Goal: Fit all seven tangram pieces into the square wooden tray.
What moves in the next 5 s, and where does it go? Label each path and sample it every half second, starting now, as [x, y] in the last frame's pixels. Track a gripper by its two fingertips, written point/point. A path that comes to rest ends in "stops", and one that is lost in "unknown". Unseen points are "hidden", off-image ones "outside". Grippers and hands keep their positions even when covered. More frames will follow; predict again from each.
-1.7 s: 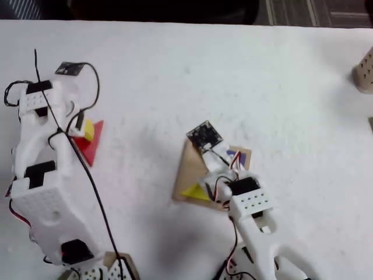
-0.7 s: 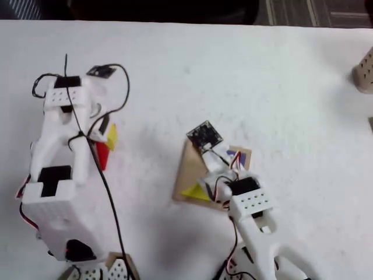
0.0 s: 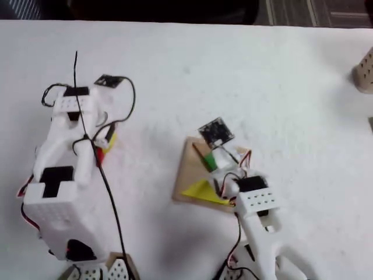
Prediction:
red triangle tangram piece: [103, 148] [152, 152] [202, 155] [200, 159] [199, 162] [199, 162] [203, 159] [206, 156] [206, 156] [206, 156] [209, 158]
left gripper: [107, 150]/[98, 148] [149, 156]/[145, 150] [190, 162]/[192, 152] [194, 165]/[193, 157] [199, 169]/[193, 161] [200, 169]/[193, 161] [196, 163]/[191, 154] [176, 152]/[171, 144] [120, 140]/[110, 137] [110, 152]/[99, 149] [110, 152]/[99, 149]
right gripper: [214, 181]/[224, 177] [231, 180]/[241, 176] [248, 178]/[258, 176] [256, 179]/[267, 179] [265, 181]/[275, 181] [270, 182]/[280, 183] [269, 182]/[280, 183] [268, 182]/[279, 182] [255, 171]/[266, 170] [223, 155]/[235, 152] [203, 151]/[214, 148]

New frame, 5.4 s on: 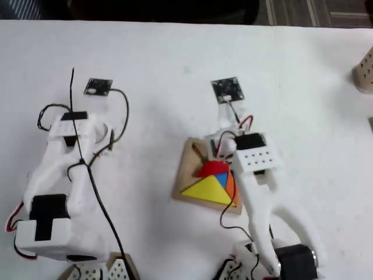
red triangle tangram piece: [216, 162] [218, 162] [217, 164] [216, 166] [211, 169] [206, 173] [202, 173] [199, 173] [196, 174] [191, 176] [191, 176]
right gripper: [213, 152]/[224, 150] [229, 151]/[239, 150] [228, 153]/[237, 152] [226, 156]/[236, 154] [225, 159]/[235, 157] [223, 162]/[233, 159] [219, 168]/[229, 165] [214, 173]/[224, 169] [207, 171]/[217, 167] [202, 173]/[212, 169] [190, 193]/[199, 187]

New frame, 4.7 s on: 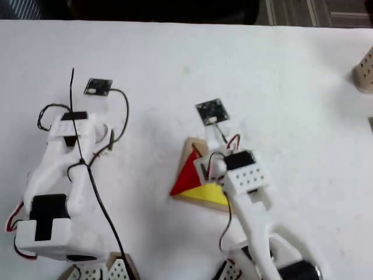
left gripper: [110, 152]/[99, 149] [110, 151]/[99, 149] [110, 151]/[99, 149] [110, 151]/[99, 149] [110, 151]/[99, 149] [110, 151]/[100, 149] [110, 151]/[100, 149] [107, 156]/[97, 154] [105, 177]/[93, 175] [105, 192]/[93, 190] [106, 203]/[94, 201]
right gripper: [203, 173]/[213, 169] [181, 206]/[189, 199] [186, 199]/[194, 191] [186, 191]/[195, 184] [183, 184]/[192, 178] [179, 186]/[188, 179] [188, 182]/[198, 176] [225, 180]/[235, 176] [237, 194]/[249, 191] [242, 202]/[254, 199] [242, 206]/[253, 204]

